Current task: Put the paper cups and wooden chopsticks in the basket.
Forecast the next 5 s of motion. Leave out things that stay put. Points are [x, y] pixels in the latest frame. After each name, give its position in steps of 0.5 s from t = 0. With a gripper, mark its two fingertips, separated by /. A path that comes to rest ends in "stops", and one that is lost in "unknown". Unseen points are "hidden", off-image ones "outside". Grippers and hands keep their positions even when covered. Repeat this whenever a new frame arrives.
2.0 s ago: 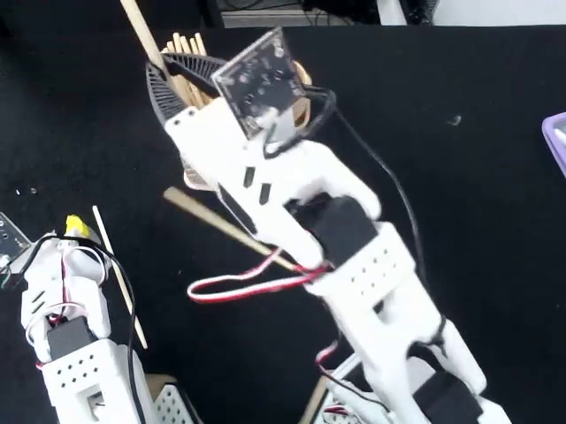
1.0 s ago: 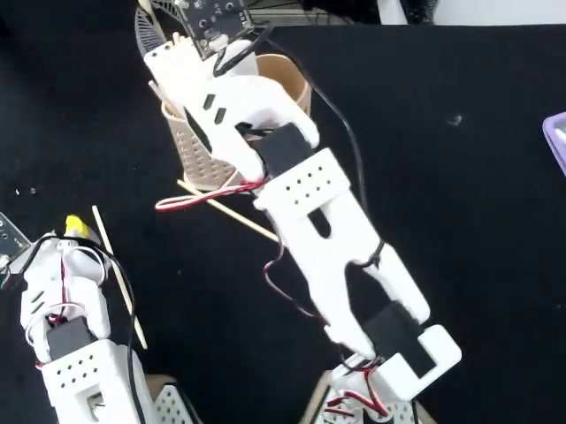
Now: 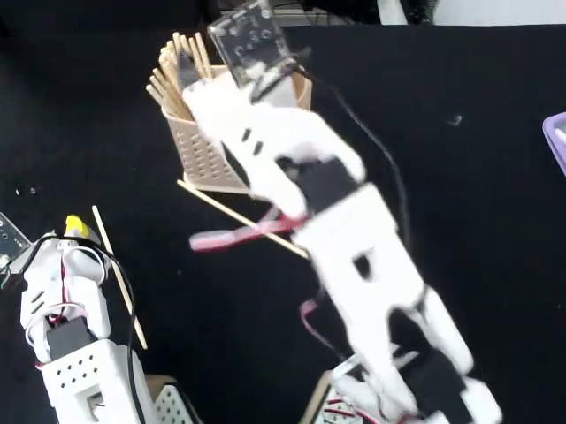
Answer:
wooden chopstick: [242, 219] [242, 219] [242, 219] [242, 222] [248, 239] [253, 256] [255, 263] [250, 246] [226, 162] [191, 66] [182, 54]
right gripper: [181, 49]/[221, 37] [241, 237]/[272, 216] [252, 244]/[277, 224] [257, 245]/[276, 228] [257, 257]/[274, 242] [258, 270]/[273, 255] [254, 271]/[264, 261] [248, 252]/[255, 245] [227, 176]/[237, 168] [186, 76]/[198, 68] [173, 52]/[184, 46]

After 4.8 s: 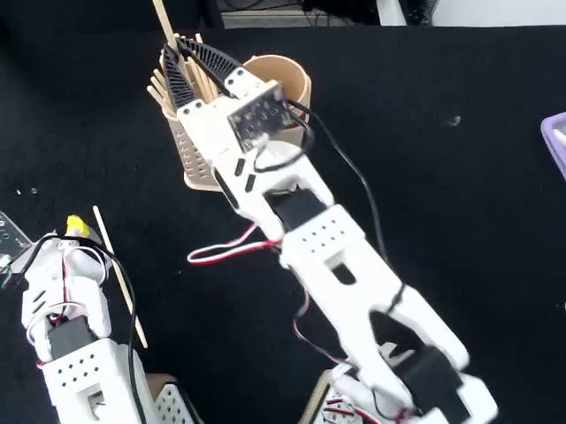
wooden chopstick: [177, 50] [190, 58] [181, 61] stops
left gripper: [70, 218]/[77, 216] [70, 218]/[77, 216] [70, 218]/[77, 216] [73, 216]/[80, 215] [78, 224]/[87, 223] [98, 242]/[107, 241] [118, 260]/[128, 259] [126, 269]/[136, 268] [126, 272]/[136, 271] [128, 279]/[138, 278] [128, 279]/[138, 278]
right gripper: [165, 45]/[177, 38] [185, 64]/[195, 58] [198, 47]/[234, 25] [220, 99]/[228, 95] [294, 185]/[302, 180] [327, 225]/[335, 221] [359, 264]/[368, 263] [372, 279]/[381, 279] stops

